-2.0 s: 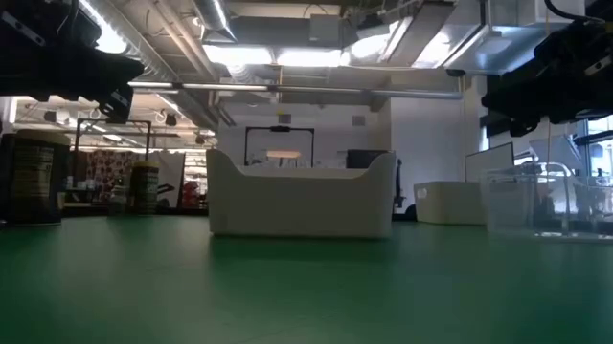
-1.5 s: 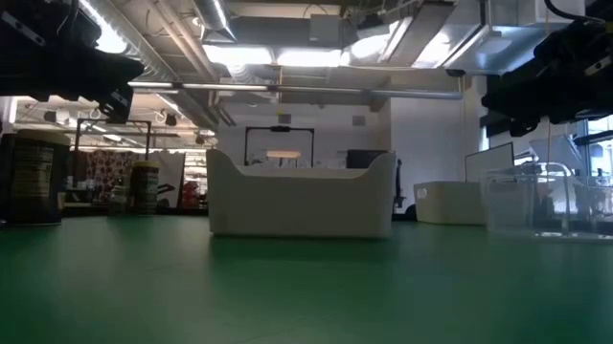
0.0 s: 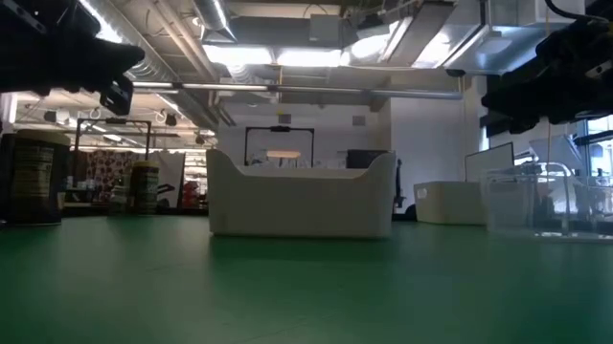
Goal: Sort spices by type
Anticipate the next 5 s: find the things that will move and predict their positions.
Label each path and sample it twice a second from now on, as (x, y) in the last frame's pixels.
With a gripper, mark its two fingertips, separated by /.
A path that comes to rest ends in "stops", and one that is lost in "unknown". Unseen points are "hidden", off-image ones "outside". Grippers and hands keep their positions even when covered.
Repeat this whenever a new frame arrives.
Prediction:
robot's left gripper: (142, 55)/(142, 55) (147, 20)/(147, 20) (167, 16)/(167, 16) (181, 13)/(181, 13) (185, 8)/(184, 6) (184, 11)/outside (131, 69)/(122, 54) (94, 101)/(78, 92) (69, 118)/(48, 111) (61, 139)/(37, 136) (62, 148)/(38, 146)
robot's right gripper: (484, 107)/(481, 109) (482, 64)/(479, 67) (480, 27)/(478, 30) (439, 22)/(438, 24) (404, 27)/(403, 29) (402, 17)/(402, 18) (402, 19)/(402, 20) (401, 26)/(401, 26) stops

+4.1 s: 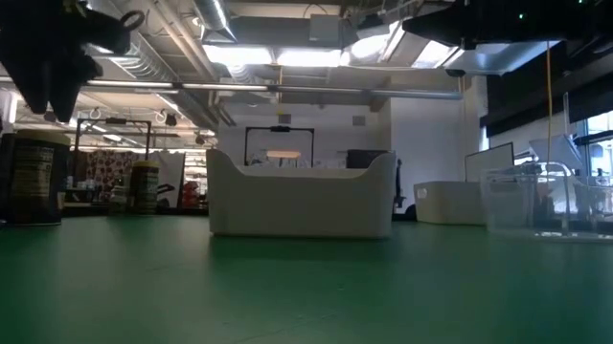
dark spice jar with yellow lid: (39, 178) (40, 178) (40, 178) (40, 178) (57, 162) (120, 135) (207, 106) (261, 108) (272, 144) (272, 172) hidden
robot's left gripper: (65, 124)/(43, 118) (57, 144)/(33, 141) (60, 148)/(35, 146) (55, 169)/(28, 169) (59, 165)/(38, 163) (135, 105)/(127, 98) (219, 84)/(220, 82) (264, 102)/(268, 104) (271, 145)/(277, 146) (273, 168)/(279, 170) (271, 181)/(277, 183)
robot's right gripper: (401, 26)/(401, 27) (401, 26)/(401, 27) (401, 26)/(401, 27) (401, 26)/(401, 27) (402, 24)/(401, 25) (403, 8)/(403, 9) (404, 3)/(405, 4) (402, 18)/(403, 19) (402, 29)/(403, 29) (402, 33)/(403, 34) (397, 37)/(399, 37)

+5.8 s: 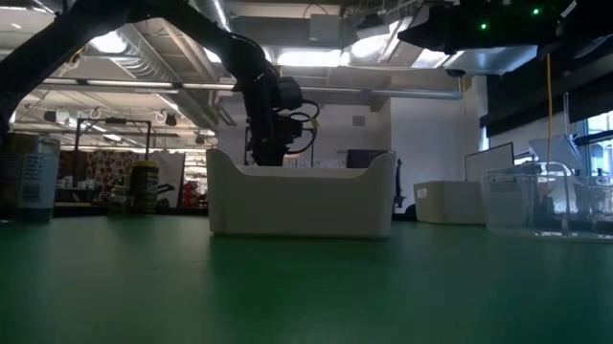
robot's left gripper: (272, 181)/(278, 182) (269, 180)/(275, 182) (266, 180)/(274, 183) (262, 154)/(271, 155) (228, 102)/(236, 99) (187, 104)/(199, 105) (172, 124)/(181, 130) (152, 143)/(165, 152) (150, 151)/(164, 160) (151, 157)/(165, 164) (149, 165)/(163, 172)

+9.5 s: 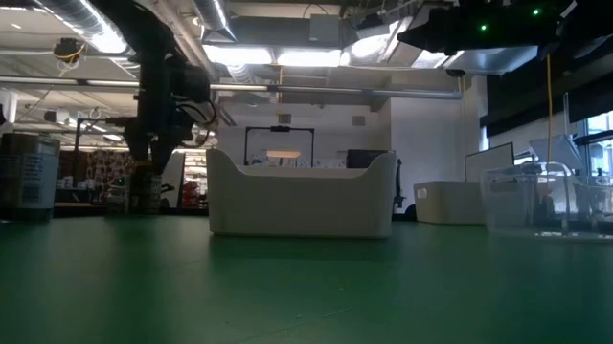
dark spice jar with yellow lid: (148, 187) (152, 187) (172, 167) (224, 122) (278, 119) (314, 160) hidden hidden hidden (326, 193) (326, 193)
robot's left gripper: (142, 168)/(159, 175) (148, 179)/(163, 185) (165, 165)/(174, 169) (226, 112)/(235, 112) (276, 113)/(285, 112) (310, 143)/(320, 144) (320, 179)/(330, 180) (322, 178)/(335, 179) (307, 149)/(320, 150) (253, 92)/(263, 86) (239, 27)/(248, 12)

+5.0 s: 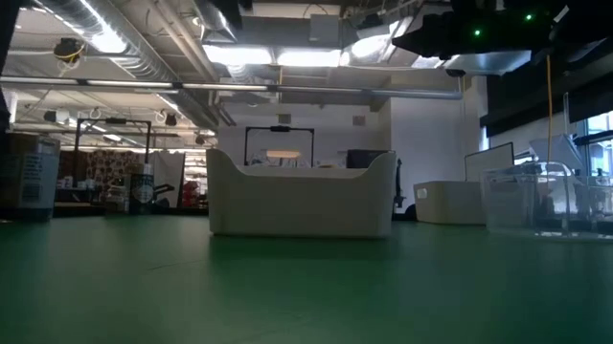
robot's left gripper: (239, 27)/(248, 12) outside outside outside outside stops

